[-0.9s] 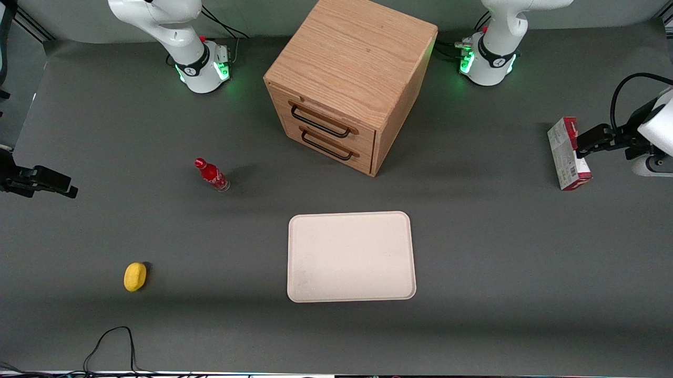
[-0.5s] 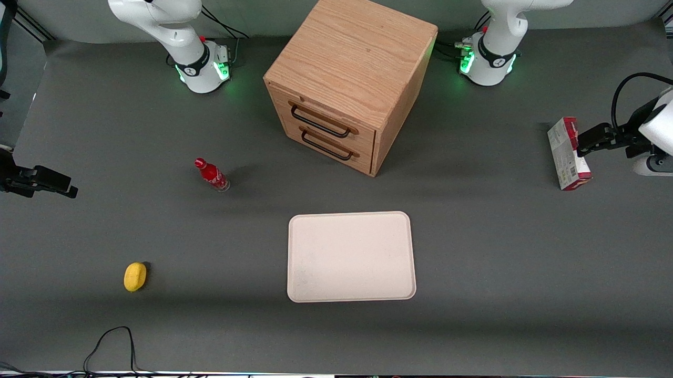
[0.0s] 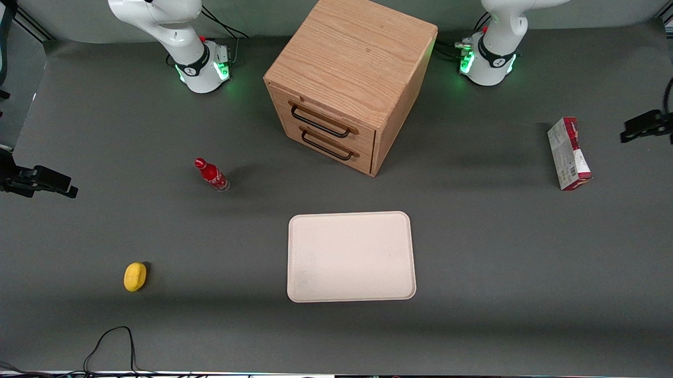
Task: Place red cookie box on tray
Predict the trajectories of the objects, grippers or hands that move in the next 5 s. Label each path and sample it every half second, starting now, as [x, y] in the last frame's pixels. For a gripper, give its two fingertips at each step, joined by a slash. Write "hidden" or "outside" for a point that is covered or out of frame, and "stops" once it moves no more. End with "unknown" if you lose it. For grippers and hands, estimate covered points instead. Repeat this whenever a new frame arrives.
red and white cookie box: [569, 153] [569, 153] [569, 153] [569, 153] [569, 153] [569, 153] [571, 153] [573, 152] [643, 126] hidden [631, 178]
gripper: [622, 139]/[668, 140] [641, 111]/outside [624, 93]/[663, 92] [586, 125]/[619, 125] [565, 145]/[595, 144] [558, 151]/[586, 151] [566, 151]/[573, 151] [575, 149]/[576, 149] [651, 130]/[652, 130] outside [665, 164]/[666, 164]

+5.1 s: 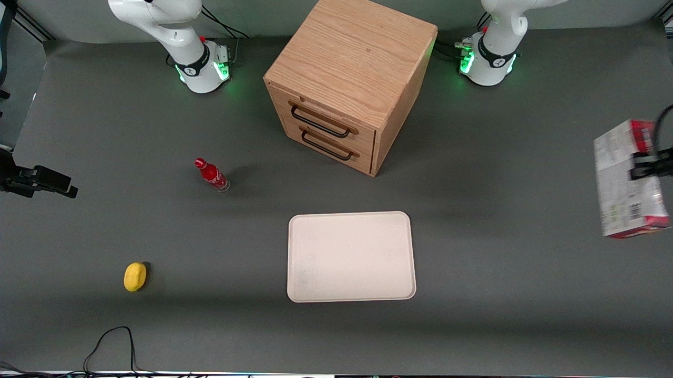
red and white cookie box: [631, 178] [510, 200] [432, 210] [417, 226] [404, 239] [397, 245] stops
gripper: [635, 175]/[636, 175] [503, 199]/[504, 199] [413, 193]/[414, 192] [404, 217]/[405, 217] [404, 240]/[405, 240] [397, 243]/[398, 243] [393, 248]/[404, 246] [396, 231]/[431, 226] [447, 191]/[489, 184] [515, 176]/[559, 171] [561, 173]/[606, 169]

